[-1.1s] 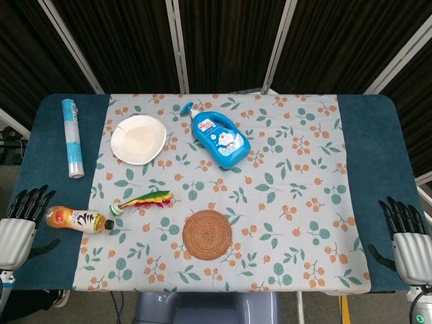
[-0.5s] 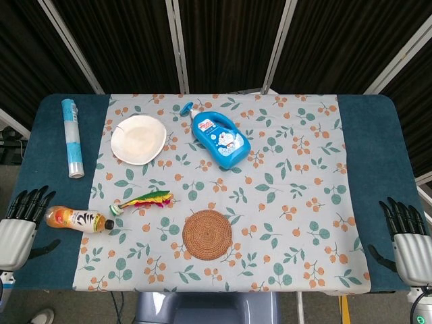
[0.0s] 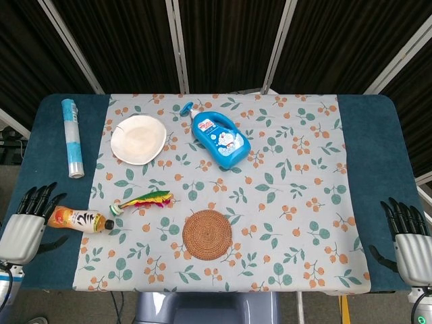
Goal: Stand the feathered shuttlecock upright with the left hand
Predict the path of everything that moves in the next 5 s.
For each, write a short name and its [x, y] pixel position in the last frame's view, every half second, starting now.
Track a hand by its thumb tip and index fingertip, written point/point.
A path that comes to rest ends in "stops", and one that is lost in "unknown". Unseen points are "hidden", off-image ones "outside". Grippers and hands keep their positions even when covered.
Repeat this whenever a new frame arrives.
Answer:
left robot hand: [67, 236]/[66, 194] [101, 216]/[104, 189] [138, 206]/[140, 189] [153, 201]/[154, 190] [156, 199]/[157, 189] [156, 196]/[157, 190] [159, 191]/[160, 187] [160, 190]/[161, 183] [142, 192]/[144, 184] [140, 195]/[141, 187] [140, 200]/[142, 193]

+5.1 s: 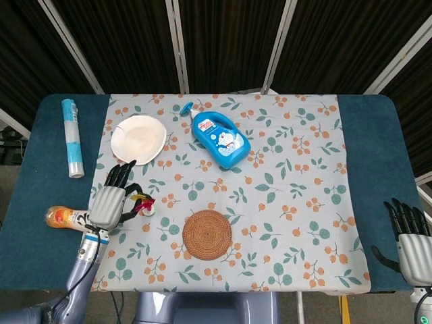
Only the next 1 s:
colourful feathered shuttlecock: [144, 204] [140, 209] [134, 208]
left robot hand: [140, 201]/[142, 194] [132, 211]/[132, 177] [95, 225]/[93, 181]

